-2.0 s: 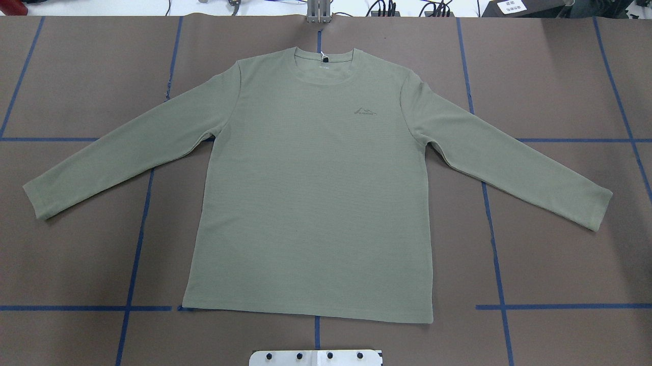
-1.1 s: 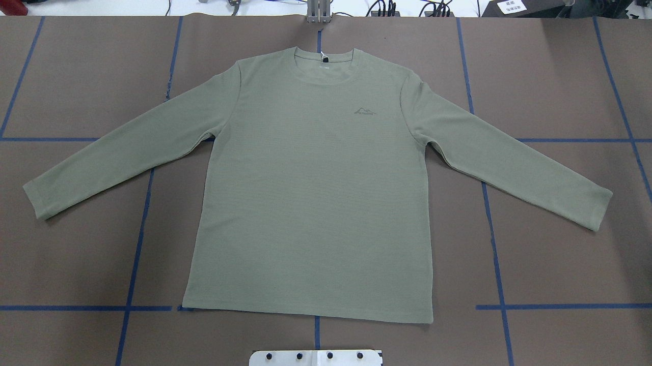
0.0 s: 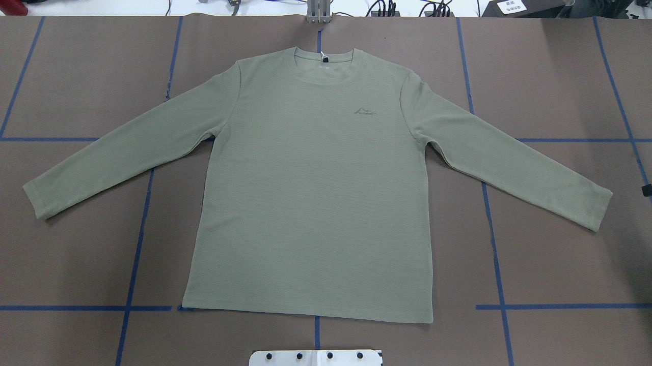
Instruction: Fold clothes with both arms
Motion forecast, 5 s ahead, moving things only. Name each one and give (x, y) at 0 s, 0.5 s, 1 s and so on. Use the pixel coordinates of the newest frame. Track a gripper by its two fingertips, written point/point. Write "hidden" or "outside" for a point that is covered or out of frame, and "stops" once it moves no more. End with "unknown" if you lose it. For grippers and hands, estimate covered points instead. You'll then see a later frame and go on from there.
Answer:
green long-sleeved shirt: (316, 181) (316, 181) (316, 181) (316, 181) (316, 181) (316, 181) (316, 181) (311, 182) (304, 182) (298, 183) (295, 184)
robot's right gripper: (644, 193)/outside (624, 199)/outside (612, 193)/(642, 200) (595, 181)/(625, 189) (591, 185)/(620, 192) (593, 189)/(616, 194) (598, 192)/(609, 194) (593, 185)/(594, 185) (507, 155)/(508, 156) (359, 108)/(360, 109) (246, 111)/(247, 112)

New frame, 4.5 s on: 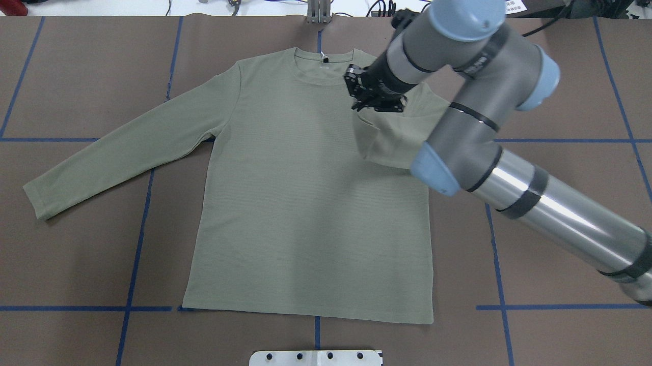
robot's left gripper: outside outside outside outside outside outside/(2, 165) (0, 177)/(30, 180) (11, 180)/(39, 184) (21, 185)/(45, 188) (40, 185)/(43, 185) (61, 176)/(61, 176)
robot's right gripper: (353, 108)/(354, 108) (243, 112)/(244, 112) (221, 117)/(223, 118) (199, 109)/(228, 124) (266, 95)/(301, 120) (381, 97)/(414, 122) (448, 101)/(480, 122) (462, 108)/(494, 128) (462, 109)/(495, 129) (462, 109)/(495, 129) (468, 106)/(500, 127)

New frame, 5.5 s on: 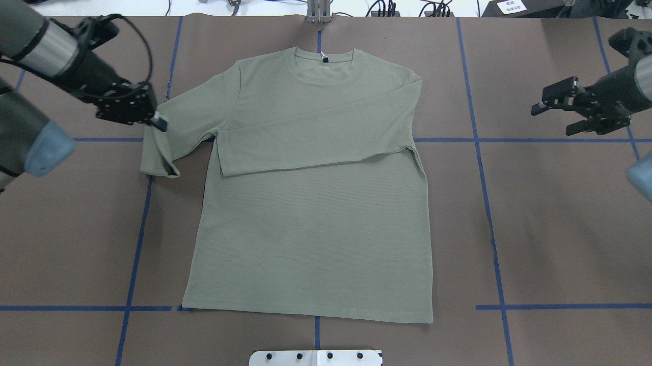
robot's left gripper: (160, 130)/(161, 130) (323, 113)/(324, 112) (411, 134)/(412, 134) (409, 142)/(436, 128) (352, 161)/(390, 143) (277, 161)/(312, 150) (252, 164)/(287, 154) (251, 164)/(285, 154) (250, 165)/(285, 154) (249, 165)/(283, 154) (237, 181)/(271, 168)
robot's right gripper: (530, 112)/(562, 130) (576, 129)/(608, 145) (582, 128)/(615, 144) (578, 125)/(611, 142) (519, 142)/(552, 161) (435, 210)/(467, 233) (402, 281)/(435, 306) (409, 307)/(440, 333) (412, 309)/(439, 331) (423, 314)/(432, 321) (424, 315)/(425, 316)

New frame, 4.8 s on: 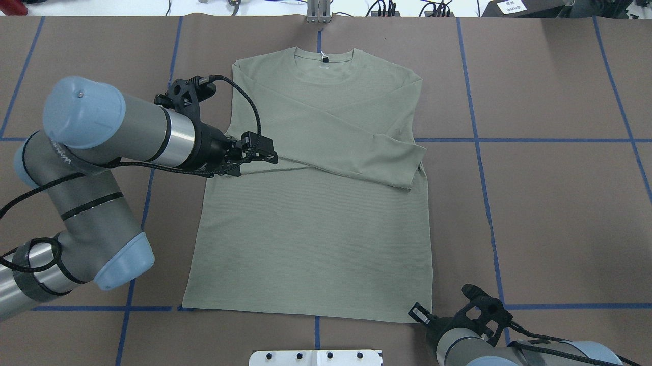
robot's left gripper: (243, 170)/(277, 158) (219, 225)/(255, 214) (181, 279)/(216, 266) (179, 305)/(214, 291) (179, 307)/(211, 294) (179, 307)/(208, 295) (185, 303)/(200, 297) (192, 298)/(193, 298) (188, 322)/(189, 322) (195, 343)/(197, 342) (199, 262)/(200, 262)
robot's right gripper: (425, 316)/(426, 317) (424, 312)/(425, 313) (424, 309)/(425, 310) (425, 310)/(426, 311) (425, 309)/(427, 310) (426, 309)/(427, 310) (426, 308)/(427, 309) (426, 305)/(427, 306) (435, 308)/(437, 309) (444, 311)/(445, 312) (421, 240)/(422, 241)

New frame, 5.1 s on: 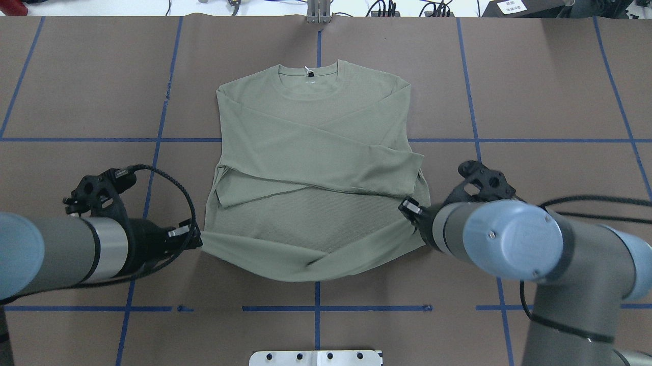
green long-sleeved shirt: (317, 171) (316, 152) (315, 138) (314, 134) stops
robot's left gripper: (199, 242)/(200, 241) (209, 146)/(210, 146) (209, 100)/(210, 99) (203, 93)/(204, 92) (202, 92)/(203, 92) (205, 91)/(207, 90) (196, 87)/(218, 79) (188, 81)/(214, 70) (184, 76)/(210, 66) stops
robot's right gripper: (417, 221)/(418, 222) (418, 138)/(419, 139) (410, 95)/(411, 95) (407, 82)/(408, 83) (407, 81)/(408, 82) (407, 81)/(408, 81) (397, 71)/(415, 84) (408, 127)/(429, 146) (406, 164)/(427, 183) (412, 162)/(431, 179) (419, 162)/(429, 172)

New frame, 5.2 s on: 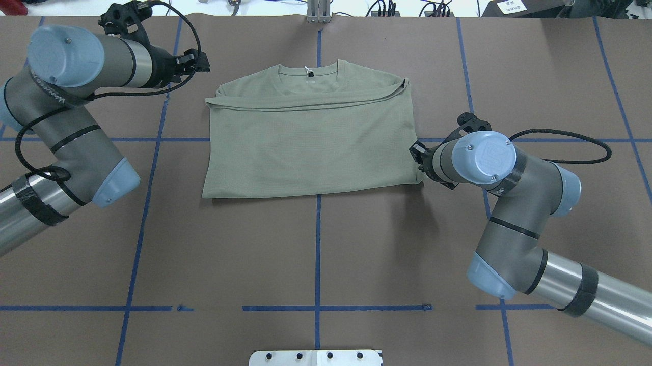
green long-sleeved shirt: (314, 132) (319, 138) (356, 175) (384, 219) (392, 236) (393, 240) (393, 240) (393, 240) (391, 238) (368, 219) (341, 198)
robot's left gripper: (181, 77)/(207, 68) (183, 76)/(209, 67) (196, 91)/(222, 81) (223, 135)/(249, 123) (244, 180)/(267, 165) (243, 220)/(266, 206) (246, 233)/(268, 220) (254, 234)/(273, 224) (266, 220)/(268, 219) (244, 172)/(244, 172) (257, 80)/(257, 80)
robot's right gripper: (421, 166)/(424, 169) (430, 177)/(430, 177) (462, 261)/(463, 261) (471, 336)/(471, 336) outside (451, 284)/(488, 314) (441, 231)/(475, 258) (441, 227)/(475, 253) (444, 223)/(479, 251) stops

